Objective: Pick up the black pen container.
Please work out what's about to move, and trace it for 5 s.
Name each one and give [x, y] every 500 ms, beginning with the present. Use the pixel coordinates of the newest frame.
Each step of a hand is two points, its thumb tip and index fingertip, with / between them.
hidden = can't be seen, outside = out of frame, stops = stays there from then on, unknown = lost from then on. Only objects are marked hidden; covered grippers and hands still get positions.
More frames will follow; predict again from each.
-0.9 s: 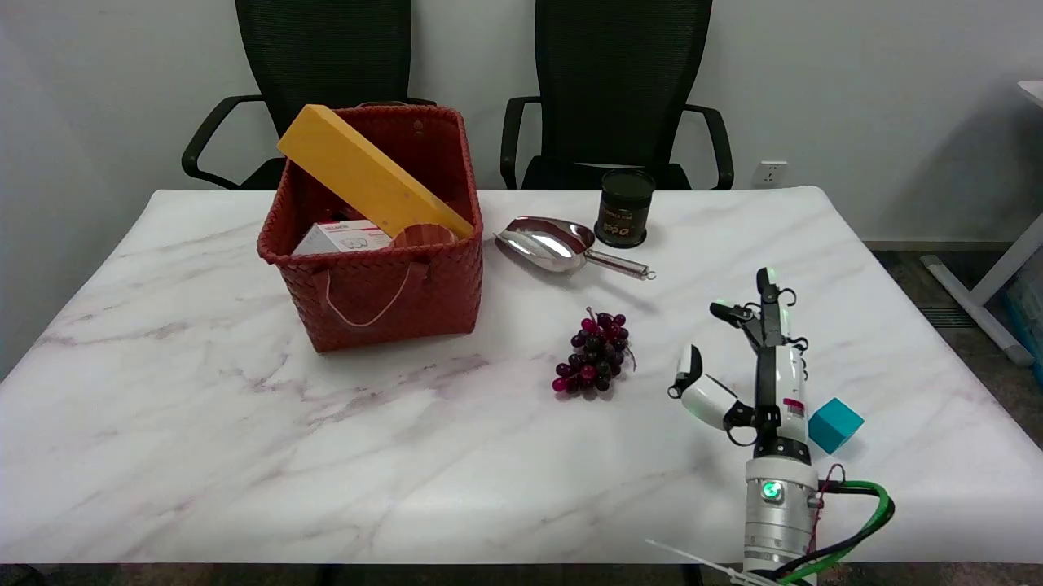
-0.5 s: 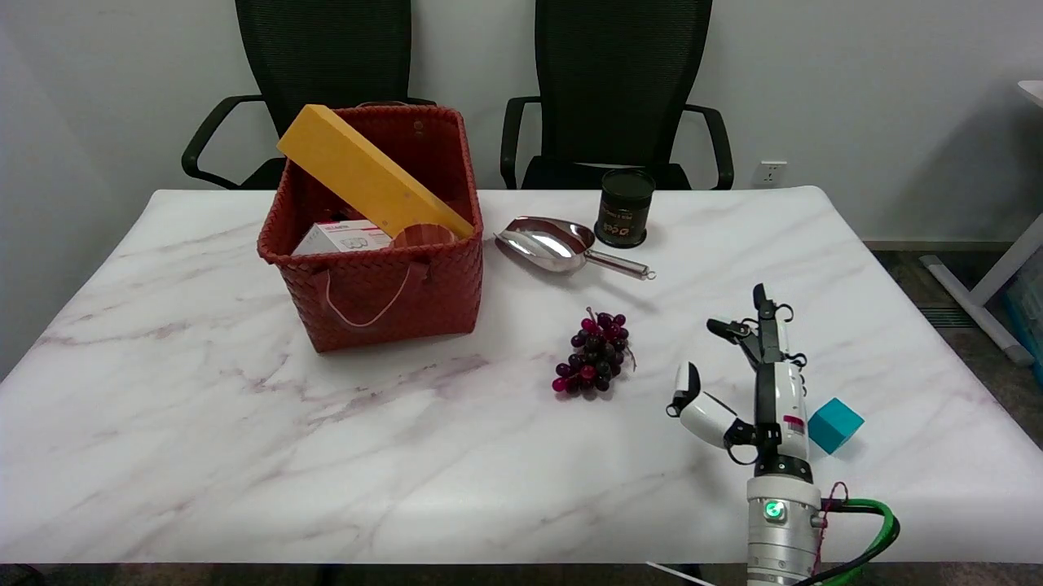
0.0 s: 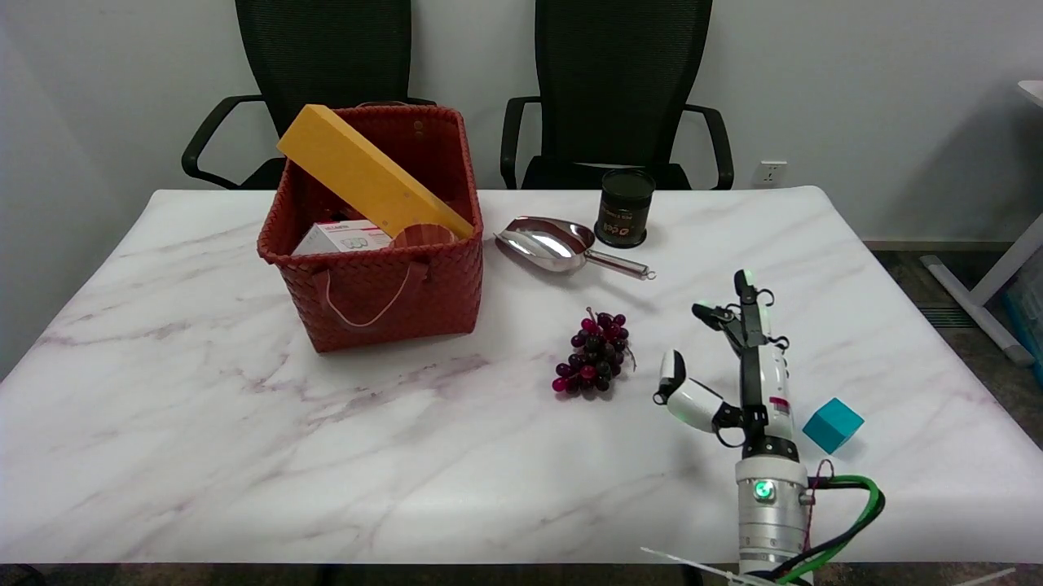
five-fingered robot hand: [671, 352]/[694, 308] [639, 328]/[718, 251] [628, 303]/[731, 216] [638, 263]/[737, 188] [639, 228]/[730, 169] [631, 211]/[717, 167] [619, 199]/[701, 167] [600, 194]/[676, 164] [583, 187]/[657, 163] [577, 189]/[650, 164] [580, 192]/[642, 168]

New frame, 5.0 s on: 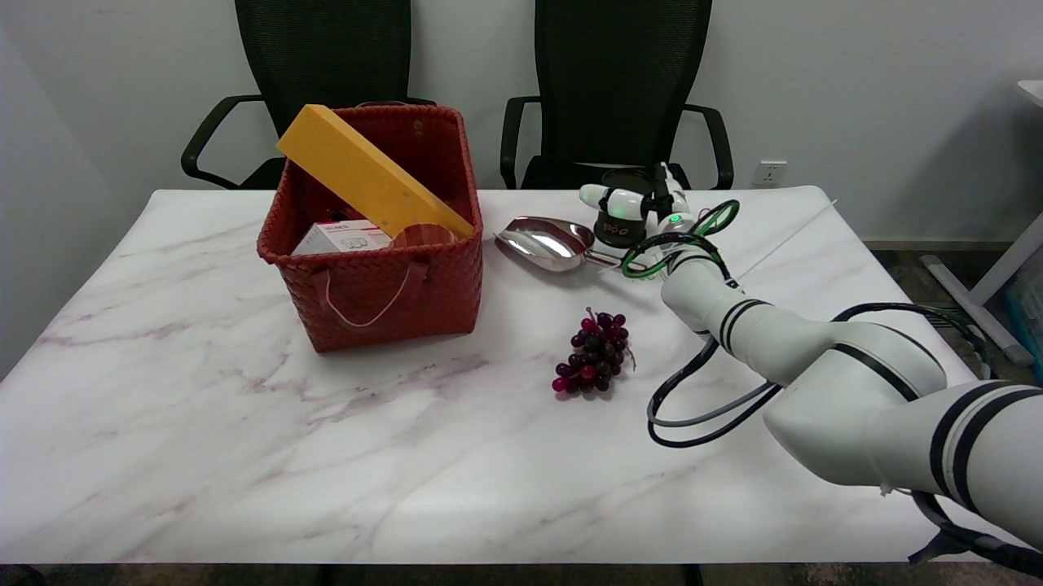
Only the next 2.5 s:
five-fingered robot hand: [580, 192]/[642, 168] [586, 200]/[620, 176] [589, 202]/[611, 180] stops

